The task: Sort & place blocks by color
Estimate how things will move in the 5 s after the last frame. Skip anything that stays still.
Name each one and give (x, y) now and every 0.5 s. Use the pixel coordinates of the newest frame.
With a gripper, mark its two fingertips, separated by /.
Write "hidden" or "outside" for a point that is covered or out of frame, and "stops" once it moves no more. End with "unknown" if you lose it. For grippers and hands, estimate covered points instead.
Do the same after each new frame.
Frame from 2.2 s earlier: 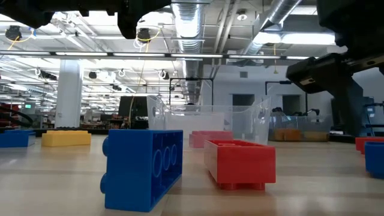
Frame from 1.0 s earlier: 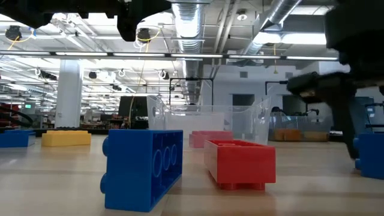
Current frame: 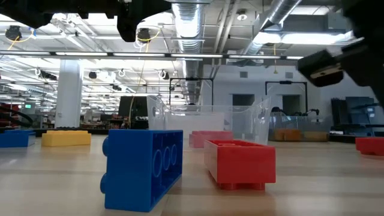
blue toy brick: hidden hidden hidden hidden hidden hidden hidden (327, 45) (214, 59) (205, 81) (209, 102)
robot's left gripper: (171, 3)/outside (171, 3)/outside (171, 4)/outside (170, 3)/outside outside outside outside outside stops
robot's right gripper: outside outside outside outside outside outside outside (304, 34)/(301, 45) (203, 58)/(207, 64) (202, 84)/(208, 87) (201, 97)/(210, 104)

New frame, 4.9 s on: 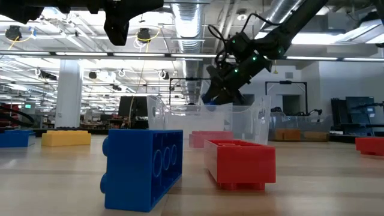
red toy brick: (377, 146) (377, 146) (377, 146) (377, 146) (377, 146) (377, 146) (377, 146) (377, 146) (374, 143) (363, 132) (351, 120)
robot's left gripper: (163, 0)/outside (163, 4)/outside (163, 10)/outside (162, 19)/outside (161, 25)/(160, 1) (161, 27)/(161, 4) stops
robot's right gripper: (204, 99)/(211, 104) (199, 71)/(209, 82) outside/(218, 12) outside outside (319, 31)/(305, 55) (336, 80)/(328, 98) (376, 101)/(355, 110) outside/(352, 123) outside/(367, 147) outside/(378, 148)

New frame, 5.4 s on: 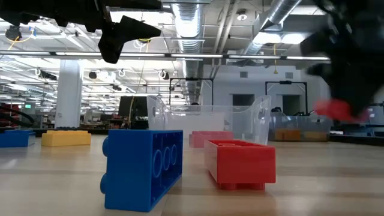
red toy brick: (341, 111) (248, 54) (227, 85) (220, 134) stops
yellow toy brick: (66, 139) (66, 139) (66, 139) (66, 139) (66, 139) (76, 131) (93, 119) hidden hidden (179, 1) (179, 1)
robot's left gripper: (161, 31)/(161, 7) (161, 31)/(161, 8) (160, 36)/(161, 14) (159, 39)/(160, 17) (109, 74)/(113, 63) (70, 121)/(76, 122) (70, 144)/(73, 149) (151, 41)/(153, 34) outside outside outside
robot's right gripper: (352, 116)/(340, 115) (243, 59)/(241, 62) (226, 83)/(225, 88) (231, 91)/(230, 100) (262, 35)/(258, 46) (277, 40)/(272, 49) (274, 38)/(270, 47) (260, 15)/(257, 28) outside/(204, 1) (179, 33)/(187, 57) outside/(180, 28)

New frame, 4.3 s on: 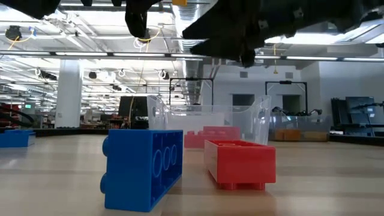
yellow toy brick: (179, 1) (179, 1) hidden hidden hidden hidden (285, 85) (282, 124) (281, 134) stops
robot's left gripper: outside outside outside outside outside outside outside outside (154, 28)/outside (55, 104)/(51, 93) (23, 110)/(32, 110)
robot's right gripper: (186, 37)/(194, 53) outside/(181, 31) outside/(179, 20) outside outside (204, 45)/(209, 50) (281, 84)/(287, 83) (282, 101)/(296, 100) (273, 65)/(280, 76) (281, 15)/(276, 40) (277, 21)/(272, 45)

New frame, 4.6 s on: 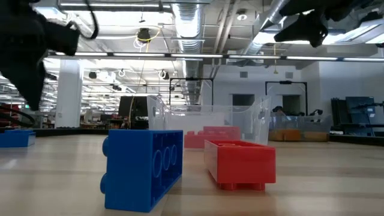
blue toy brick: (15, 139) (18, 138) (21, 138) (23, 138) (24, 139) (42, 131) (153, 70) (179, 77) (191, 96) hidden hidden
robot's left gripper: (38, 108)/(35, 103) (21, 112)/(31, 113) (29, 128)/(19, 133) (30, 129)/(18, 137) (30, 131)/(25, 141) (30, 140)/(27, 145) (151, 75)/(157, 73) (177, 78)/(186, 73) (189, 98)/(200, 91) (185, 69)/(194, 62) (178, 13)/(185, 0)
robot's right gripper: (280, 15)/(275, 40) (278, 17)/(272, 42) (289, 5)/(278, 35) (288, 4)/(277, 34) (287, 3)/(277, 33) (286, 4)/(276, 34) outside/(269, 9) outside/(268, 6) outside/(268, 8) outside/(270, 12) outside/(270, 14)

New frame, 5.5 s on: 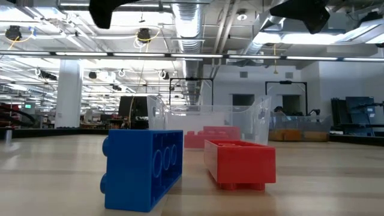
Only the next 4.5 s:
robot's left gripper: outside (152, 3)/outside (164, 24)/outside (173, 26)/outside (173, 25)/outside (173, 25)/outside (172, 29)/(176, 2) (172, 31)/(176, 3) stops
robot's right gripper: outside/(271, 14) (267, 5)/(263, 36) (263, 4)/(260, 35) (262, 8)/(259, 37) (260, 10)/(258, 39) (263, 29)/(264, 55) (365, 45)/(317, 71) outside outside outside

